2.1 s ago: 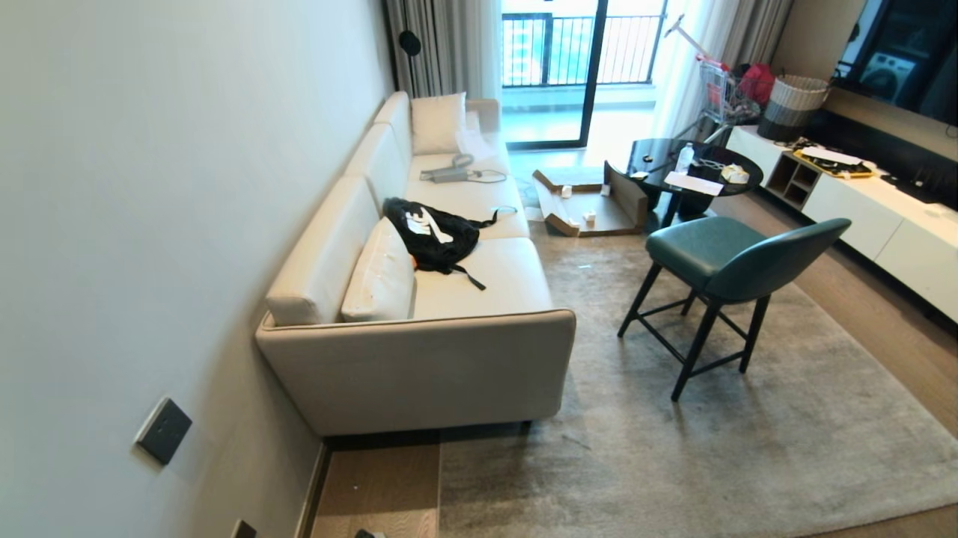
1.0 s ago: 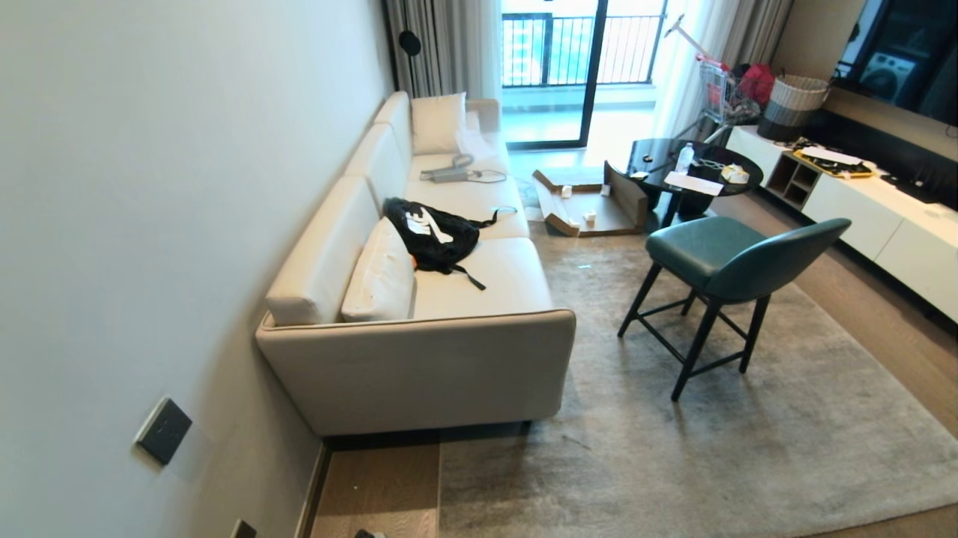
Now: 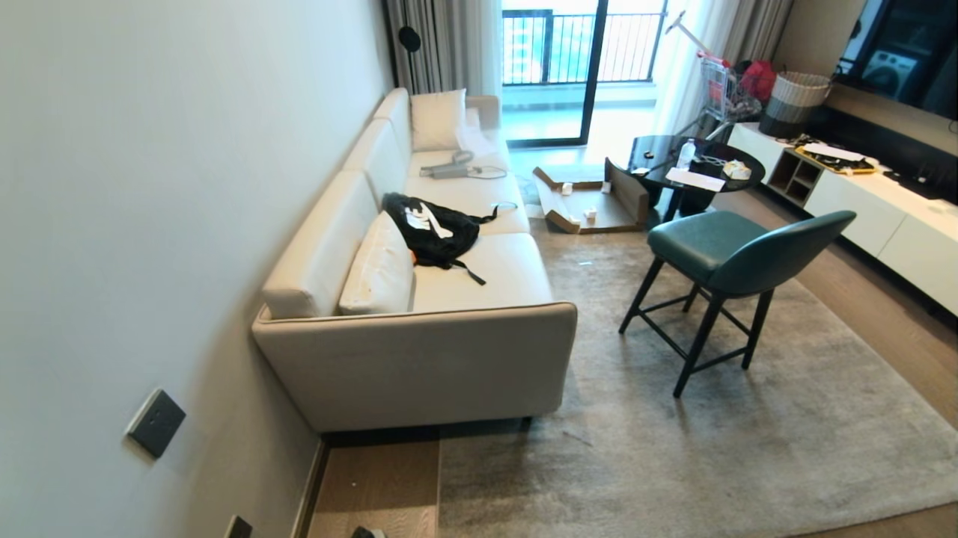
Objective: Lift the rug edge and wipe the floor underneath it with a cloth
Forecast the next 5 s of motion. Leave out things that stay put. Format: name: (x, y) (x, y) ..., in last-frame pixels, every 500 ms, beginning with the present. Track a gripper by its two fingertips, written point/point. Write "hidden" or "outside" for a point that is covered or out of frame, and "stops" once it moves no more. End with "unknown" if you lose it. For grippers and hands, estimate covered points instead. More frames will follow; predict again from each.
dark gray cloth with white patch: (365, 535) (363, 534) (358, 532) (354, 529) (349, 525) (344, 518) (340, 513) stops

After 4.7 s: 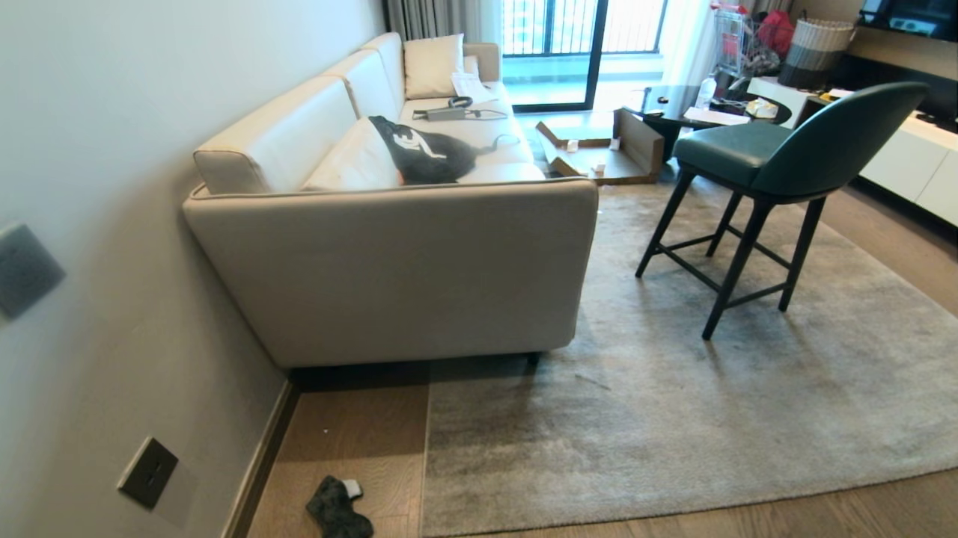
dark gray cloth with white patch: (338, 510) (338, 505) (337, 487) (335, 467) (332, 446) (329, 425) (324, 406) (316, 388) (307, 370) (297, 354) (283, 338)

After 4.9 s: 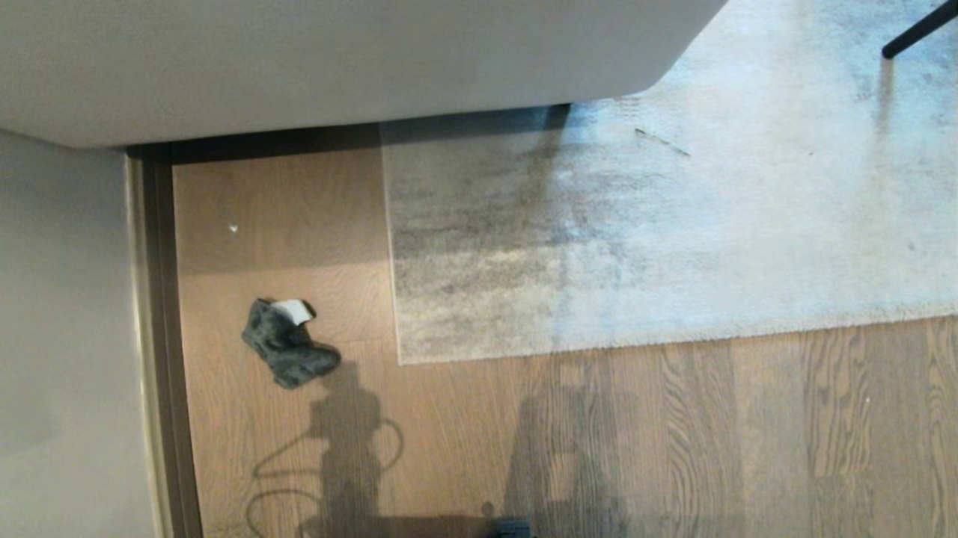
dark gray cloth with white patch: (287, 342) (272, 327) (256, 316) (241, 306) stops
robot's left gripper: outside outside outside outside outside outside outside outside outside (93, 459)/(96, 459) (115, 367)/(134, 365)

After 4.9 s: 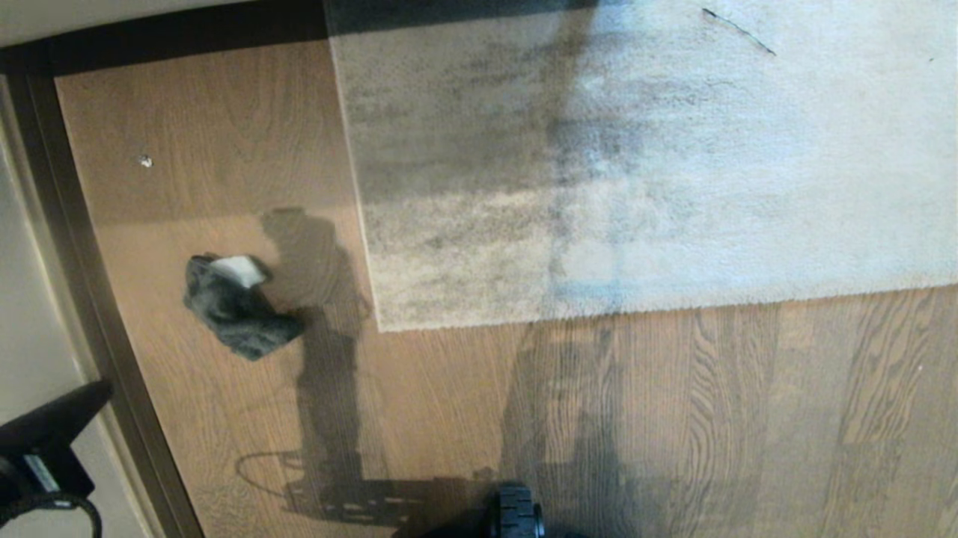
robot's left gripper: (119, 378)/(122, 378) (93, 358)/(156, 350) (73, 328)/(161, 312) (105, 305)/(192, 289) (143, 293)/(223, 279) (169, 330)/(242, 315) (186, 342)/(256, 329) (201, 320)/(267, 310) (187, 306)/(256, 296) (190, 301)/(258, 291) (198, 310)/(265, 301)

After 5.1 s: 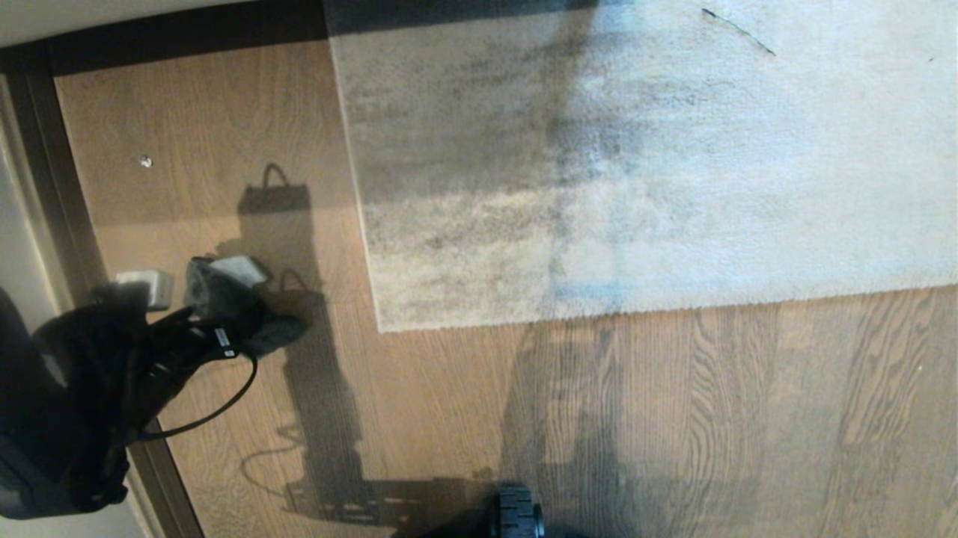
dark gray cloth with white patch: (241, 306) (242, 305) (238, 300) (227, 287) (210, 281) (173, 297) (127, 370) (131, 454) (139, 491) (125, 496) (120, 498)
robot's left gripper: (200, 312)/(266, 302) (222, 301)/(253, 297) (238, 294)/(241, 294) (221, 296)/(224, 295) (192, 281)/(195, 281) (151, 303)/(155, 303) (90, 370)/(94, 370) (92, 514)/(96, 515) outside outside outside

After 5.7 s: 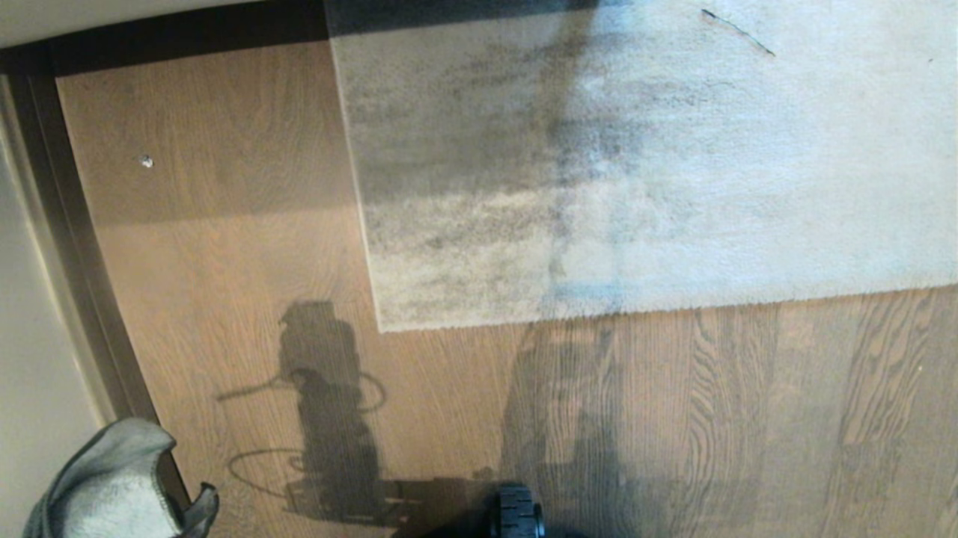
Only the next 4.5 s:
robot's right gripper: outside outside outside outside outside (848, 489)/(849, 487) (713, 427)/(714, 427) (636, 445)/(638, 445) (595, 456)/(608, 458) (546, 426)/(593, 439)

